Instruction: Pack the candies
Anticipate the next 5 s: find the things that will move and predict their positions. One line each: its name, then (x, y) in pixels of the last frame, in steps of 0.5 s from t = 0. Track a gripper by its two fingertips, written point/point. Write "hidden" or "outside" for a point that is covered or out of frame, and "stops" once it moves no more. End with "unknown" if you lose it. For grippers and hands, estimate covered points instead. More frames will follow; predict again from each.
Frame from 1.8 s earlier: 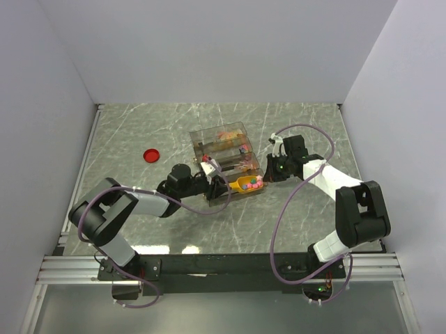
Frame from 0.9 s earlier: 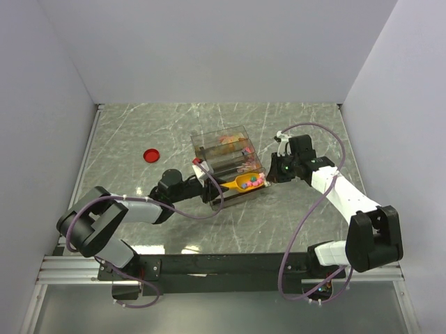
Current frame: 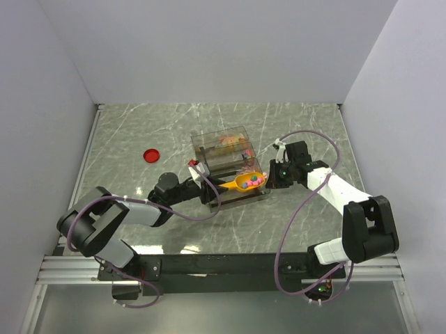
yellow plastic scoop: (238, 184) (236, 188) (235, 175) (214, 160) (190, 144) (166, 127) (161, 125) (163, 124) (165, 123) stops
pink and blue candies: (252, 182) (249, 187) (249, 172) (227, 156) (202, 139) (178, 122) (172, 121) (174, 122) (176, 121) (178, 119) (180, 127)
pale pink candy: (264, 175) (276, 197) (278, 204) stops
robot's left gripper: (226, 183)/(228, 188) (224, 188)/(226, 192) (221, 178)/(224, 182) (207, 160)/(210, 164) (177, 135)/(182, 137) (157, 127)/(162, 129) (157, 127)/(162, 130) (156, 124)/(161, 128) (160, 122)/(164, 126) (160, 120)/(164, 124) (160, 118)/(164, 122)
robot's right gripper: (267, 186)/(268, 186) (263, 188)/(273, 188) (268, 178)/(283, 177) (273, 178)/(290, 179) (268, 185)/(286, 185) (262, 191)/(280, 188) stops

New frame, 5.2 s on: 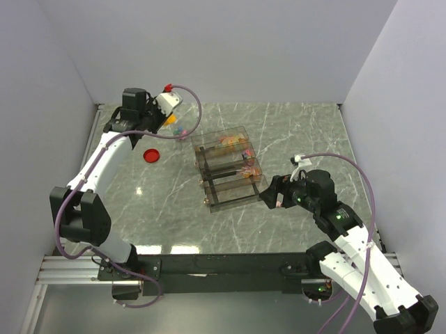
yellow plastic scoop: (164, 119) (164, 120) (161, 133) (157, 140) (155, 137) (161, 139) (182, 154) (205, 171) (215, 178) (216, 177) (218, 180)
clear compartment box: (229, 168) (229, 168) (229, 168) (229, 168) (229, 172) (230, 184) (231, 188) stops
robot's left gripper: (159, 116)/(163, 121) (159, 118)/(163, 122) (157, 142)/(162, 146) (145, 147)/(151, 150) (145, 147)/(151, 150) (149, 149)/(155, 152) (164, 157)/(169, 161) (187, 174)/(189, 179) (194, 179)/(196, 184) (194, 179)/(196, 186) (173, 147)/(188, 158)
robot's right gripper: (260, 194)/(278, 190) (256, 198)/(273, 193) (224, 190)/(240, 182) (194, 176)/(207, 171) (201, 187)/(204, 185) (211, 209)/(214, 208) (212, 199)/(222, 194) (236, 164)/(246, 164) (232, 167)/(237, 167) (234, 171)/(234, 171) (243, 172)/(243, 172)

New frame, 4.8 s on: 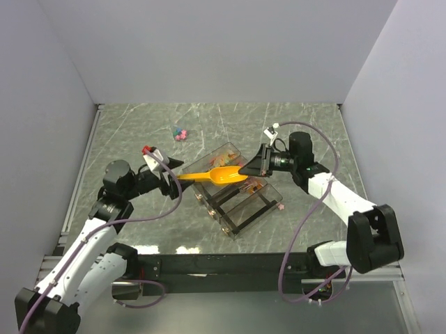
yellow plastic scoop: (216, 175) (222, 189) (221, 194) (221, 196) (221, 196) (222, 198) (223, 198) (222, 196) (220, 192) stops
clear jar: (179, 129) (179, 129) (179, 129) (179, 129) (176, 130) (182, 148) stops
pink and blue candies: (180, 134) (180, 134) (180, 134) (180, 134) (176, 135) (183, 153) stops
robot's left gripper: (183, 163)/(194, 179) (173, 120)/(184, 124) (181, 119)/(189, 121) (181, 117)/(188, 119) (184, 123)/(184, 123) (188, 139)/(188, 139) (187, 144)/(194, 146) (172, 132)/(190, 140) (173, 163)/(188, 183) (189, 179)/(194, 202) (194, 188)/(197, 205)
robot's right gripper: (239, 171)/(239, 171) (245, 184)/(245, 184) (245, 188)/(245, 188) (245, 189)/(245, 189) (245, 189)/(245, 189) (246, 191)/(246, 191) (247, 191)/(247, 191) (247, 187)/(247, 187) (242, 179)/(242, 179) stops

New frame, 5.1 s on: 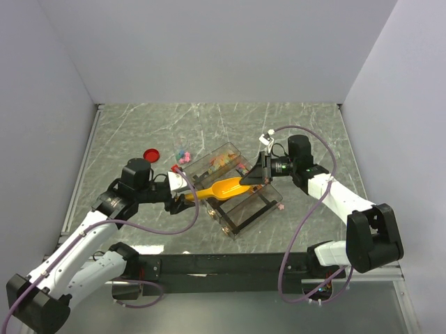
yellow plastic scoop: (219, 191) (217, 189) (217, 187) (214, 187) (211, 186) (210, 188) (211, 194) (212, 199) (215, 199) (226, 193) (229, 190)
robot's left gripper: (194, 189)/(197, 204) (196, 191)/(198, 201) (197, 189)/(199, 197) (197, 192)/(199, 198) (197, 191)/(200, 196) (193, 191)/(196, 196) (200, 196)/(203, 201) (205, 199)/(208, 204) (209, 197)/(210, 202) (214, 196)/(216, 201) (225, 186)/(228, 190)
robot's right gripper: (240, 182)/(240, 182) (238, 181)/(238, 181) (237, 179)/(237, 179) (237, 183)/(237, 183) (238, 183)/(240, 183) (255, 169)/(262, 168) (260, 176)/(262, 176) (259, 178)/(259, 178) (258, 178)/(258, 178) stops

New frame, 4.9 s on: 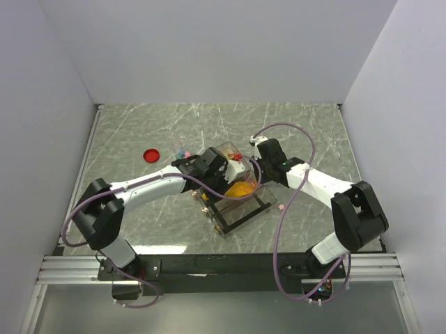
robot's left gripper: (219, 193)/(222, 198) (225, 187)/(228, 192) (229, 189)/(232, 193) (225, 191)/(228, 196) (224, 193)/(228, 197) (222, 194)/(225, 198) (226, 192)/(229, 197) (222, 192)/(225, 196) (231, 182)/(234, 186) (241, 176)/(244, 181) (239, 178)/(242, 182)

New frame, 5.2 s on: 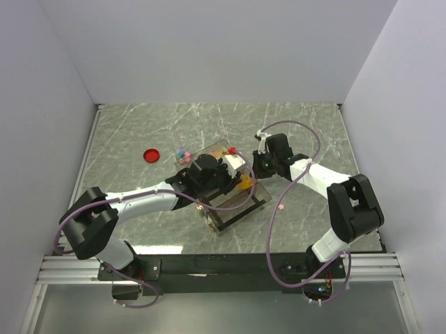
yellow plastic scoop: (229, 182) (228, 188) (226, 193) stops
robot's left gripper: (238, 177)/(242, 183) (222, 209)/(231, 220) (215, 205)/(231, 219) (208, 201)/(225, 215) (208, 203)/(219, 214) (202, 199)/(216, 207) (205, 203)/(216, 214) (205, 205)/(213, 215) (205, 205)/(209, 210) (205, 205)/(208, 208) (208, 205)/(212, 210)

